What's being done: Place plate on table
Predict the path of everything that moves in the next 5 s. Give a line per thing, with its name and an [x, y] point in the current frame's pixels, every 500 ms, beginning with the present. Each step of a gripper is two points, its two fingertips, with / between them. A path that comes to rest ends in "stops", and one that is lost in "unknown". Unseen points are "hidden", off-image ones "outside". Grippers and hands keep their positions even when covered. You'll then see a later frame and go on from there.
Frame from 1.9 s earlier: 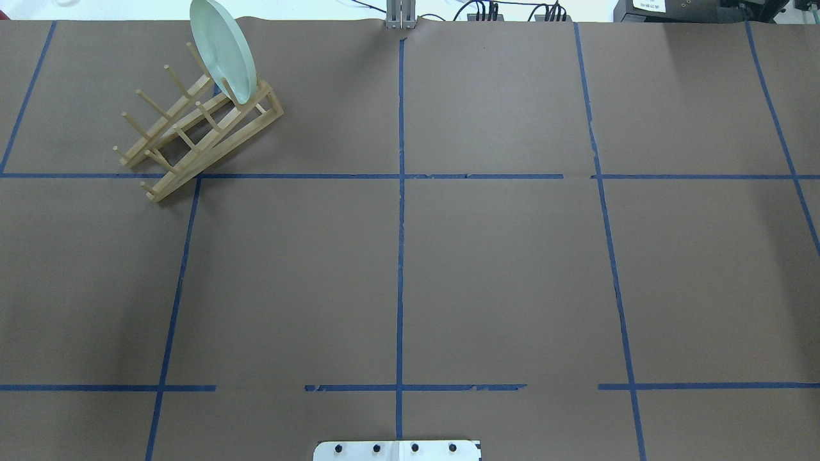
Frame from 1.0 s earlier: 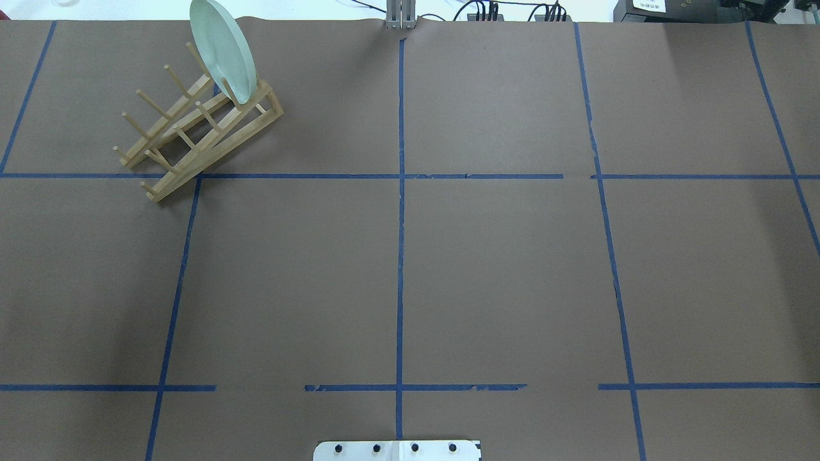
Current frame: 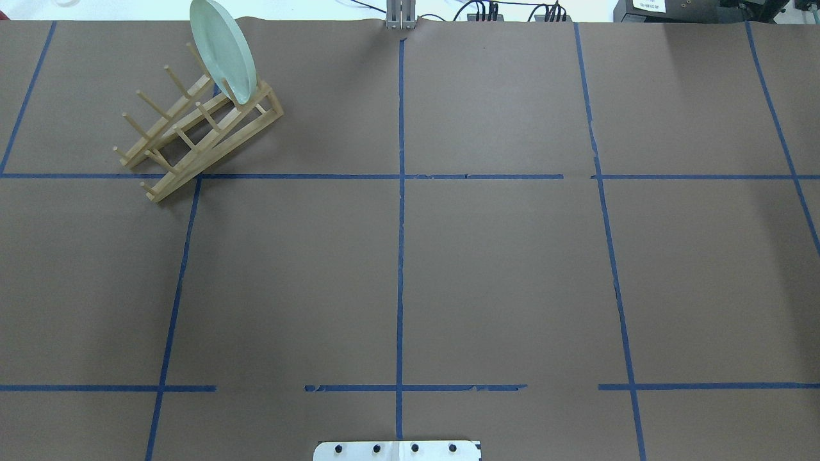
pale green plate: [223, 50] [223, 50] [223, 50] [223, 50] [223, 50] [223, 50] [223, 50] [220, 42] [223, 13] [238, 34] [292, 196]
black robot gripper: outside outside [201, 42]/[183, 49] [207, 34]/[191, 41] [210, 22]/[194, 30] [212, 17]/[196, 25] [216, 13]/[201, 21] [219, 4]/[208, 11] outside outside [313, 151]/[303, 154]

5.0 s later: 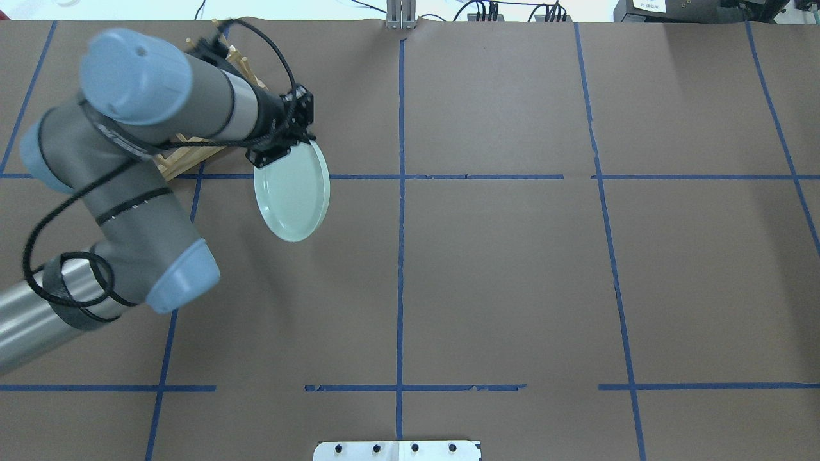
pale green plate: [292, 188] [292, 257] [291, 283] [291, 296] stops
black robot gripper: [311, 141]/[301, 145] [325, 221]/[316, 225] [343, 221]/[330, 220] [300, 156]/[284, 152] outside outside outside outside outside outside outside

